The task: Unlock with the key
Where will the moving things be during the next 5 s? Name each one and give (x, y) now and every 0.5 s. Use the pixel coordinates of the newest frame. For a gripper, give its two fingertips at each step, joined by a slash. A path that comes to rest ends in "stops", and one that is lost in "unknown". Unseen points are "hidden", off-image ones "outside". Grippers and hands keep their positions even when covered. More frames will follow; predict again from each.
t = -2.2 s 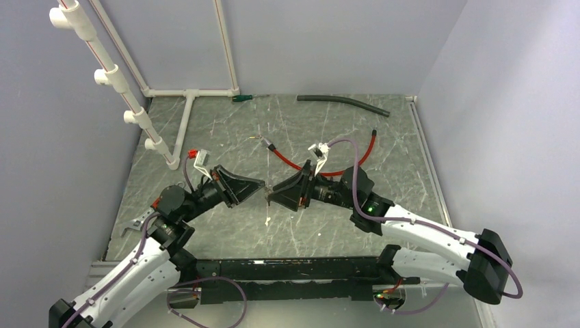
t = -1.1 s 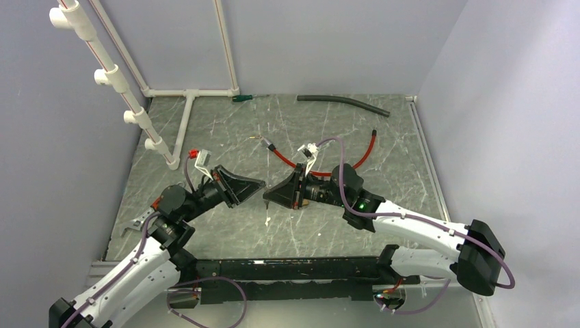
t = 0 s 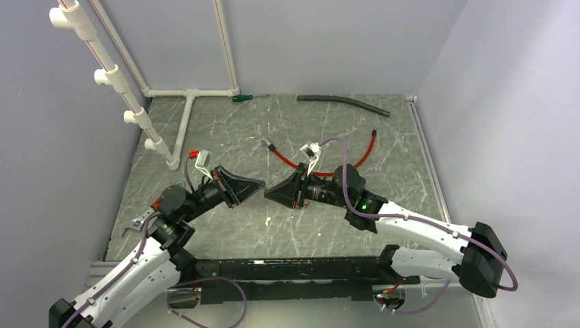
small silver keys on ring: (266, 190) (265, 190) (282, 192) (327, 189) hidden (353, 192) (353, 193) (351, 193) (350, 194) (344, 195) (330, 197)
robot's left gripper: (263, 182)/(263, 182) (263, 182)/(263, 182) (255, 186)/(266, 190) (258, 202)/(280, 198) (280, 197)/(301, 194) (288, 201)/(308, 200) (289, 200)/(305, 200) (287, 200)/(306, 201) (288, 200)/(305, 201) (292, 202)/(303, 202) (287, 202)/(301, 202)
robot's right gripper: (264, 195)/(266, 192) (265, 193)/(265, 193) (282, 192)/(282, 191) (333, 192)/(333, 192) (352, 195)/(352, 195) (355, 194)/(355, 195) (354, 196)/(354, 196) (351, 196)/(352, 196) (350, 196)/(350, 196) (349, 197)/(349, 197) (332, 199)/(332, 199)

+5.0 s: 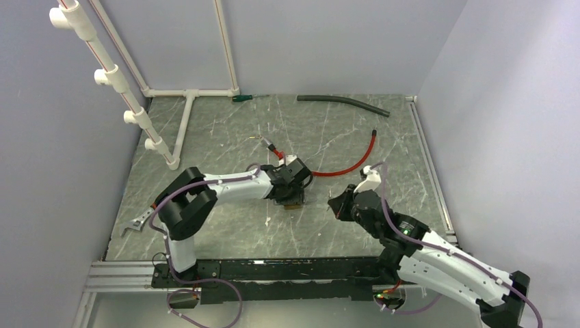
brass padlock with long shackle: (293, 198) (291, 186) (291, 182) (292, 181) (293, 181) (293, 181) (294, 180) (295, 178) (296, 175) (299, 171) (302, 169)
small silver keys on ring: (329, 198) (311, 206) (302, 204) (297, 199) (296, 198) (296, 199) (297, 199) (298, 196) (299, 192) (302, 188) (307, 184)
robot's left gripper: (286, 202)/(300, 202) (285, 187)/(299, 184) (286, 187)/(299, 183) (289, 188)/(302, 184) (288, 187)/(301, 184) (289, 186)/(302, 183) (290, 186)/(302, 183) (291, 186)/(304, 182) (292, 183)/(305, 179) (295, 180)/(308, 176) (299, 180)/(311, 175)
robot's right gripper: (330, 201)/(330, 201) (311, 207)/(312, 207) (297, 204)/(298, 204) (295, 201)/(296, 201) (297, 202)/(297, 202) (299, 203)/(299, 204) (299, 202)/(299, 202) (300, 200)/(300, 200) (299, 194)/(299, 194) (303, 190)/(303, 190) (308, 186)/(308, 186)

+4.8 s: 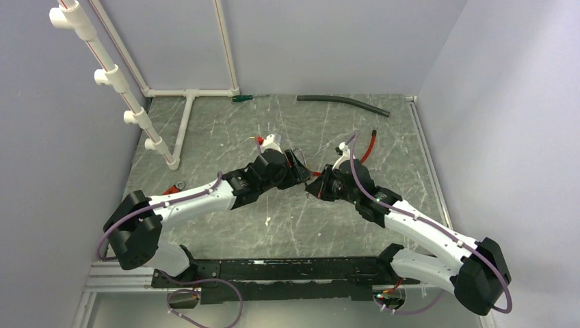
brass padlock with long shackle: (302, 169) (304, 169) (305, 166) (305, 162) (306, 161) (309, 161) (308, 168) (300, 187) (294, 188) stops
small silver keys on ring: (306, 185) (309, 183) (311, 183) (309, 182) (309, 183) (309, 184) (305, 190) (294, 206) (289, 206) (286, 207) (288, 212)
robot's left gripper: (299, 178)/(310, 174) (301, 178)/(313, 174) (303, 179)/(314, 176) (304, 173)/(313, 173) (306, 173)/(315, 175) (308, 171)/(315, 177) (303, 178)/(311, 184) (292, 195)/(302, 202) (286, 194)/(297, 201) (283, 195)/(294, 202) (280, 196)/(292, 203)
robot's right gripper: (308, 187)/(308, 187) (309, 185)/(309, 185) (310, 187)/(311, 187) (308, 183)/(308, 183) (306, 185)/(306, 185) (306, 186)/(306, 186) (307, 190)/(312, 184) (315, 175)/(325, 172) (300, 188)/(310, 190) (289, 193)/(294, 194) (286, 195)/(287, 195)

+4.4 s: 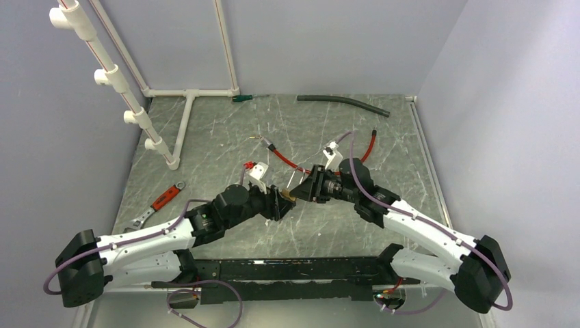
brass padlock with long shackle: (292, 188) (293, 191) (295, 194) (295, 202) (294, 208) (293, 209) (292, 211) (287, 216) (287, 224) (286, 228) (280, 208)
small silver keys on ring: (285, 207) (288, 211) (290, 216) (291, 227) (293, 235) (291, 235) (288, 235) (279, 239) (276, 248) (274, 248) (272, 229)
robot's left gripper: (283, 195)/(294, 201) (280, 196)/(292, 202) (280, 192)/(298, 208) (280, 208)/(286, 230) (280, 210)/(285, 235) (292, 219)/(296, 232) (293, 223)/(293, 224) (282, 227)/(283, 229) (284, 234)/(285, 237) (281, 239)/(281, 242) (274, 217)/(275, 220)
robot's right gripper: (290, 192)/(296, 193) (286, 195)/(287, 195) (296, 197)/(297, 197) (292, 206)/(292, 205) (293, 212)/(293, 210) (290, 212)/(290, 210) (289, 215)/(289, 213) (291, 205)/(300, 185) (299, 208)/(302, 181) (297, 224)/(293, 210) (288, 204)/(291, 187)

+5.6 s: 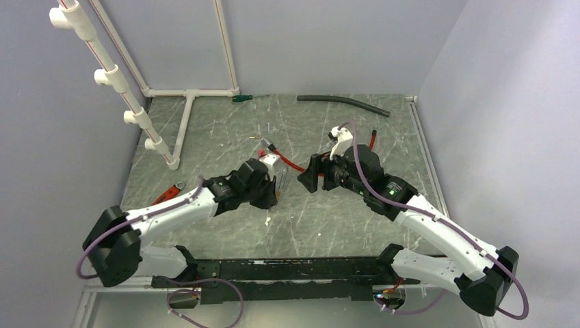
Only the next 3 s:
brass padlock with long shackle: (276, 188) (267, 178) (258, 186) stops
robot's left gripper: (273, 200)/(276, 201) (264, 188)/(267, 188) (254, 193)/(261, 190) (235, 194)/(255, 187) (206, 173)/(232, 169) (177, 180)/(207, 179) (173, 182)/(203, 180)
robot's right gripper: (299, 177)/(317, 170) (299, 180)/(318, 175) (298, 180)/(316, 175) (298, 179)/(317, 175) (315, 160)/(339, 156) (338, 163)/(362, 165) (337, 162)/(361, 165)

